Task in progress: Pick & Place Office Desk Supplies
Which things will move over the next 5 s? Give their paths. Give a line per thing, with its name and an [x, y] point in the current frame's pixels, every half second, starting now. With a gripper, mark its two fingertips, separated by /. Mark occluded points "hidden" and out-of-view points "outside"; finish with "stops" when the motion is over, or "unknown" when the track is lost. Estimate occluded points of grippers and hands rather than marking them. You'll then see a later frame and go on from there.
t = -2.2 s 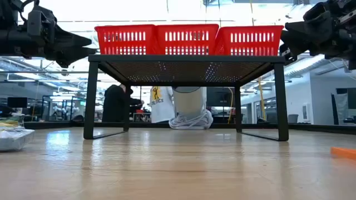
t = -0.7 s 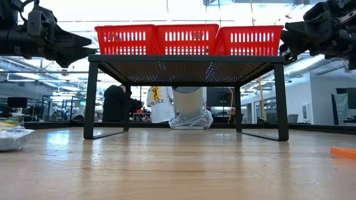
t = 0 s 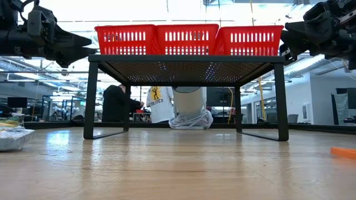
robot's right gripper: [289, 38]/[282, 43] [289, 38]/[282, 43] [289, 38]/[282, 43] [289, 38]/[282, 43] [289, 38]/[282, 43] [290, 30]/[283, 36] [290, 9]/[284, 17] outside outside outside outside

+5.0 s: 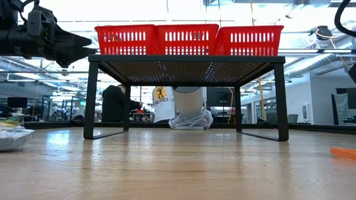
orange rubber band: hidden hidden hidden hidden hidden hidden hidden [354, 119] [345, 128] [335, 139] [328, 146]
robot's right gripper: outside outside outside outside outside outside outside outside outside outside outside/[353, 117]

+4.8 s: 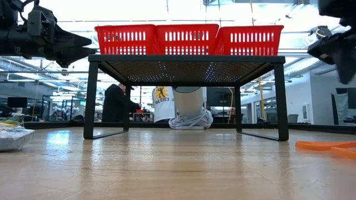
orange rubber band: hidden hidden hidden hidden [352, 127] [333, 23] hidden hidden hidden hidden hidden
robot's right gripper: outside/[351, 92] outside/[336, 125] outside/[351, 156] outside outside [326, 19]/[326, 19] outside [231, 21]/[231, 21] [232, 23]/[231, 28] [238, 10]/[235, 19] outside

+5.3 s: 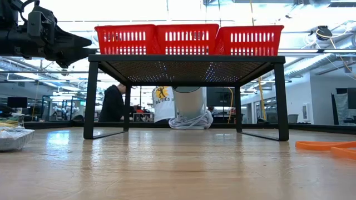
orange rubber band: hidden hidden hidden hidden hidden hidden [340, 53] [296, 7] [241, 3] [225, 18] [225, 24]
robot's right gripper: outside/[324, 10] outside outside outside outside outside [336, 64]/[336, 64] [277, 0]/[277, 0] outside [223, 19]/[223, 19] [230, 22]/[230, 22]

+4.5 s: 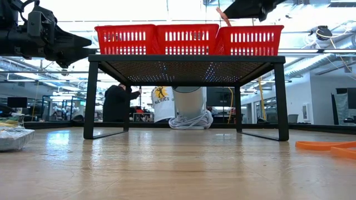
orange rubber band: [225, 18] [225, 24] [228, 27] [226, 27] hidden hidden hidden hidden hidden hidden hidden
robot's right gripper: [223, 19]/[223, 19] [230, 22]/[230, 22] [231, 26]/[231, 26] [231, 26]/[232, 27] [231, 26]/[233, 28] [232, 29]/[234, 32] outside outside outside outside/[344, 92] outside

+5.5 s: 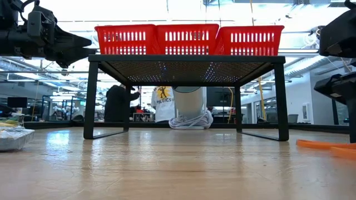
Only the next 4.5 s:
orange rubber band: [328, 145] [328, 145] [329, 145] [329, 146] [329, 146] [329, 146] [328, 147] [311, 132] [297, 84] [283, 17]
robot's right gripper: outside outside outside [345, 149]/[326, 149] [331, 145]/[314, 146] [327, 173]/[315, 169] [310, 168]/[309, 168] [294, 139]/[294, 139] [283, 76]/[283, 76] outside

